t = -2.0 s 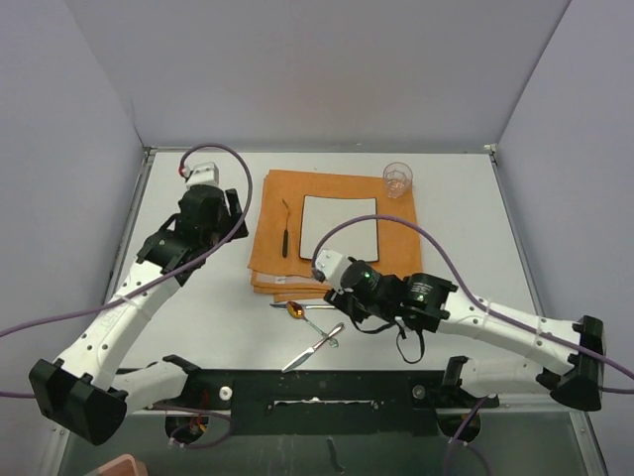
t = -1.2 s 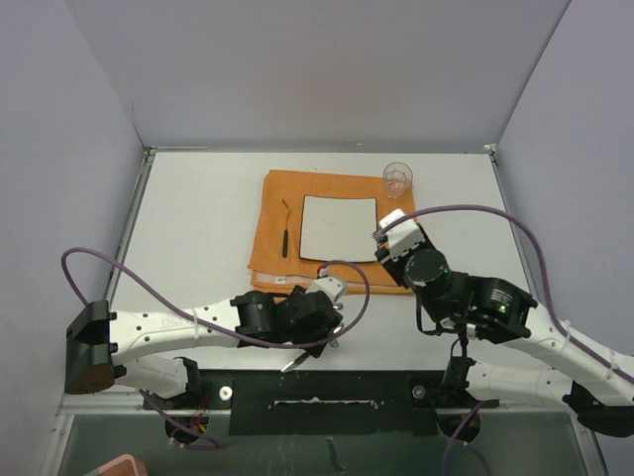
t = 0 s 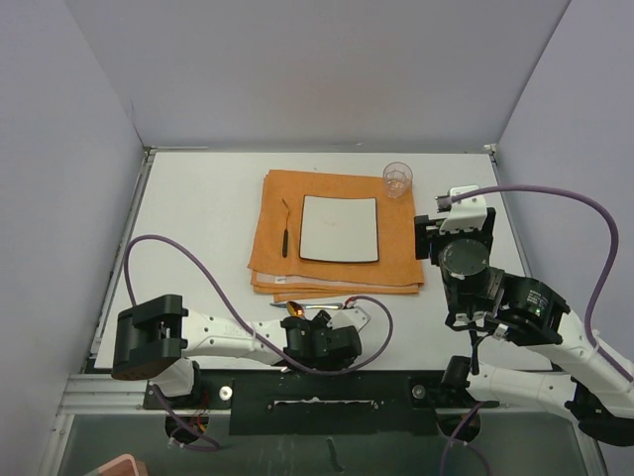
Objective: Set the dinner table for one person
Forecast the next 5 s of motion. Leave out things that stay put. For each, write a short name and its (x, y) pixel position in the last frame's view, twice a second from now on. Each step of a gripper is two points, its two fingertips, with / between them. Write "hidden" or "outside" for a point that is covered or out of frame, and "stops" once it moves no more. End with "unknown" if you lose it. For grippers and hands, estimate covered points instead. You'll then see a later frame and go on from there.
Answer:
large silver knife: (313, 347) (313, 347) (313, 350) (311, 340) (281, 276) (263, 245) (262, 244) (270, 250) (276, 255) stops
robot's left gripper: (315, 343)/(334, 362) (305, 336)/(324, 352) (317, 344)/(319, 346) (314, 339)/(317, 341) (285, 255)/(288, 255) (246, 236)/(248, 234) (253, 227)/(254, 225) (267, 254)/(268, 252) (267, 256)/(270, 250) (270, 234)/(287, 229) (267, 243)/(279, 256)
robot's right gripper: (425, 221)/(461, 217) (424, 223)/(457, 219) (426, 222)/(457, 218) (426, 222)/(457, 218) (423, 226)/(454, 222) (417, 230)/(447, 226) (416, 231)/(446, 227) (406, 234)/(433, 229) (406, 231)/(433, 225) (405, 227)/(433, 221) (405, 225)/(434, 220)

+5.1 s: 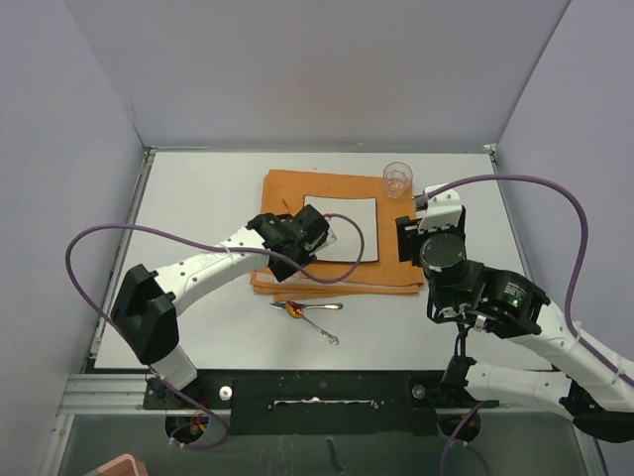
robot's left gripper: (267, 255)/(276, 270) (254, 260)/(255, 270) (274, 251)/(274, 260) (276, 251)/(276, 259) (276, 255)/(276, 262) (278, 257)/(277, 261) (278, 255)/(278, 257) (269, 228)/(269, 230) (207, 168)/(243, 189) (123, 176)/(176, 169) (246, 251)/(253, 287)
robot's right gripper: (405, 225)/(434, 220) (409, 226)/(439, 219) (419, 223)/(449, 217) (427, 217)/(459, 210) (429, 216)/(461, 209) (437, 212)/(470, 206) (441, 213)/(475, 207) (426, 214)/(458, 208) (369, 225)/(403, 210) (317, 244)/(336, 240) (348, 222)/(372, 214)

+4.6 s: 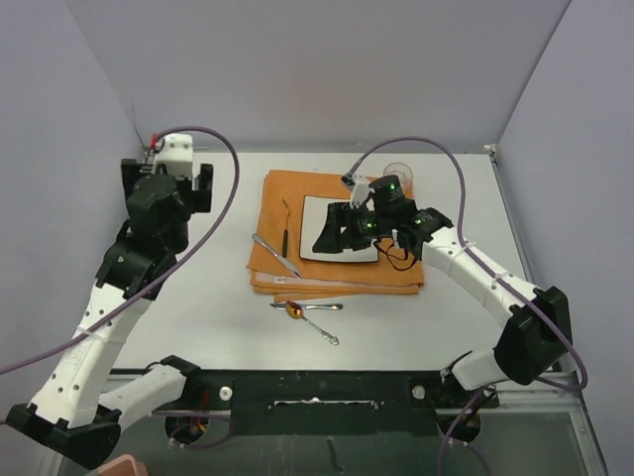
robot's left gripper: (147, 176)/(198, 180) (251, 251)/(257, 287) (250, 184)/(285, 193) (228, 184)/(264, 163) (204, 200)/(237, 187) (237, 208)/(258, 180) (277, 262)/(295, 232) (260, 269)/(273, 242) (261, 263)/(275, 239) stops
robot's right gripper: (315, 248)/(334, 244) (358, 224)/(384, 214) (377, 238)/(406, 231) (386, 241)/(417, 234) (388, 242)/(419, 235) (388, 242)/(418, 235) (390, 243)/(421, 236) (400, 247)/(432, 241) (403, 247)/(435, 241) stops

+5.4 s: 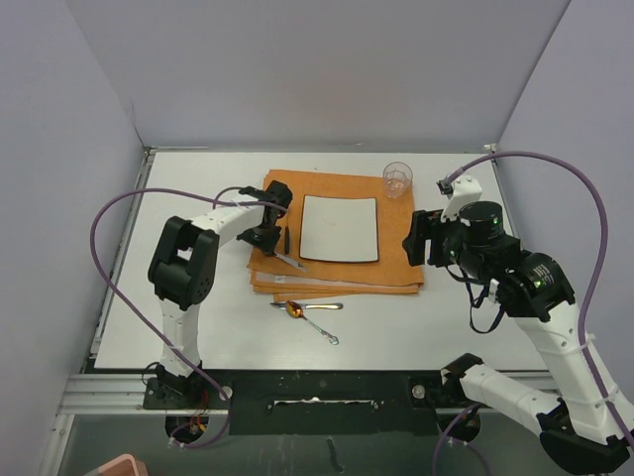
large silver knife: (277, 254) (275, 245) (272, 227) (288, 234) (300, 235) (313, 235) (322, 236) (324, 235) stops
robot's left gripper: (268, 254)/(269, 252) (266, 252)/(268, 250) (258, 221)/(260, 219) (273, 233)/(274, 230) (294, 223)/(294, 220) (299, 241)/(299, 238) (312, 234)/(312, 231) (312, 236)/(313, 233) (314, 234)/(315, 231) (311, 237)/(314, 226) (287, 194)/(301, 191)
robot's right gripper: (404, 242)/(436, 236) (403, 242)/(435, 236) (397, 239)/(428, 235) (396, 243)/(425, 240) (401, 247)/(430, 245) (402, 248)/(430, 246) (402, 250)/(431, 248) (407, 251)/(435, 248) (408, 254)/(437, 251) (407, 252)/(436, 251) (387, 241)/(413, 243)

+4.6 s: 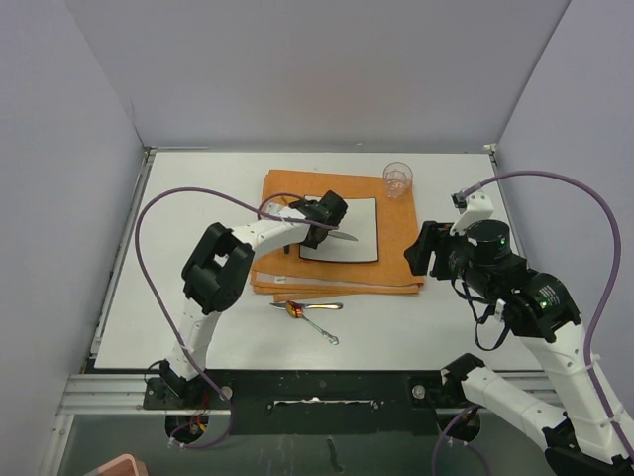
large silver knife: (326, 232) (326, 232) (326, 232) (326, 232) (326, 232) (321, 227) (307, 212) (284, 214) (291, 225) (292, 217) (293, 220)
robot's left gripper: (309, 238)/(312, 228) (281, 178)/(297, 179) (309, 220)/(312, 234) (314, 236)/(312, 247) (319, 227)/(317, 238) (320, 230)/(319, 232) (302, 215)/(303, 217) (280, 225)/(282, 226) (287, 237)/(289, 237) (292, 225)/(294, 225) (293, 231)/(295, 231)
robot's right gripper: (406, 251)/(435, 250) (382, 240)/(408, 242) (396, 238)/(423, 239) (414, 249)/(443, 249) (404, 254)/(433, 252) (401, 253)/(430, 250) (402, 252)/(430, 249) (393, 245)/(420, 244) (398, 246)/(424, 245) (399, 243)/(426, 242) (397, 240)/(424, 239)

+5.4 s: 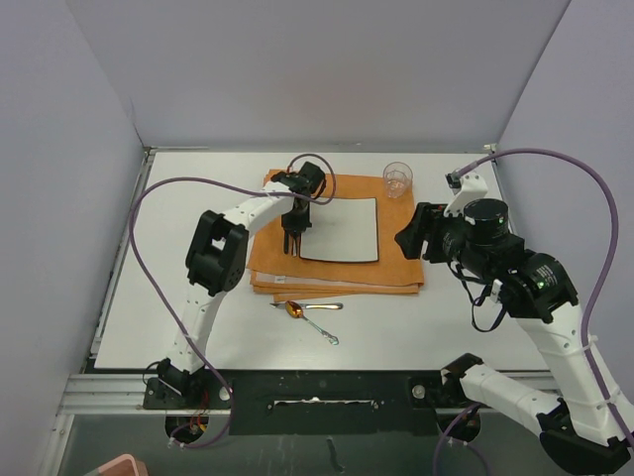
robot's left gripper: (293, 234)/(295, 234) (292, 230)/(295, 230) (284, 228)/(298, 228) (277, 223)/(296, 224) (266, 199)/(285, 199) (241, 230)/(259, 230) (220, 226)/(239, 225) (218, 226)/(237, 224) (215, 224)/(234, 222) stops
robot's right gripper: (397, 236)/(424, 234) (395, 235)/(423, 233) (384, 253)/(413, 241) (364, 324)/(373, 296) (356, 332)/(361, 301) (334, 329)/(333, 303) (315, 328)/(316, 308) (309, 331)/(312, 312) (308, 332)/(311, 315) (304, 323)/(305, 320) (306, 313)/(307, 310)

